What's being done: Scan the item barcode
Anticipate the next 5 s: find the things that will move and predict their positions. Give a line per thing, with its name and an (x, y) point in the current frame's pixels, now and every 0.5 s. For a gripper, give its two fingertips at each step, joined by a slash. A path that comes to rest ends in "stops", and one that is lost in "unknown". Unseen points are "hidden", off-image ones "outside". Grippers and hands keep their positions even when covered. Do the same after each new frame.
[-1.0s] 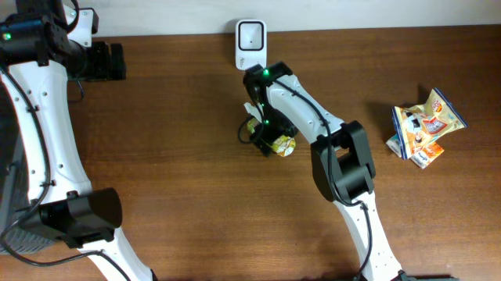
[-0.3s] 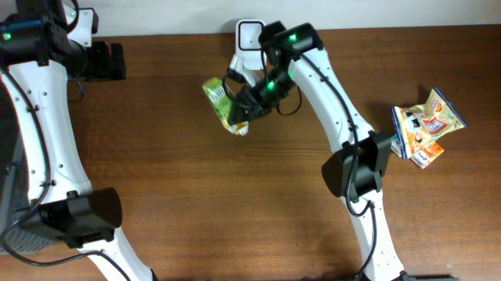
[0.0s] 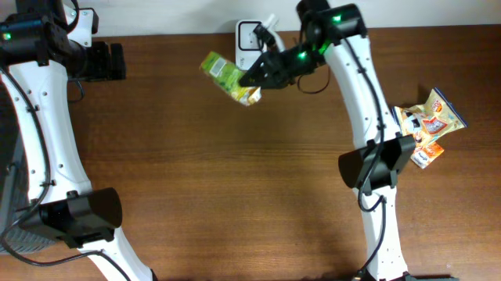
green and yellow pouch: (230, 79) (235, 70) hidden (273, 17) (266, 18) (262, 22) (274, 36) (295, 61) (355, 133) (402, 191) (402, 191)
right gripper: (240, 83)/(247, 75) (245, 73)/(251, 66) (244, 9)/(258, 6) (256, 15)/(273, 13) (251, 20)/(268, 19) (251, 28)/(267, 27) (272, 46)/(281, 39) (295, 63)/(301, 55) (332, 73)/(347, 86) (363, 84)/(387, 110) (357, 125)/(401, 124)

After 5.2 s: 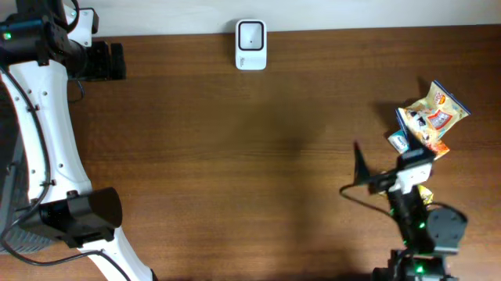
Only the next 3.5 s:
left gripper: (121, 46)/(124, 76) (121, 46)/(124, 76) (120, 45)/(123, 75) (120, 86)/(138, 107) (122, 156)/(165, 162) (120, 175)/(169, 176) stops
right gripper: (355, 141)/(407, 130) (344, 170)/(390, 160) stops

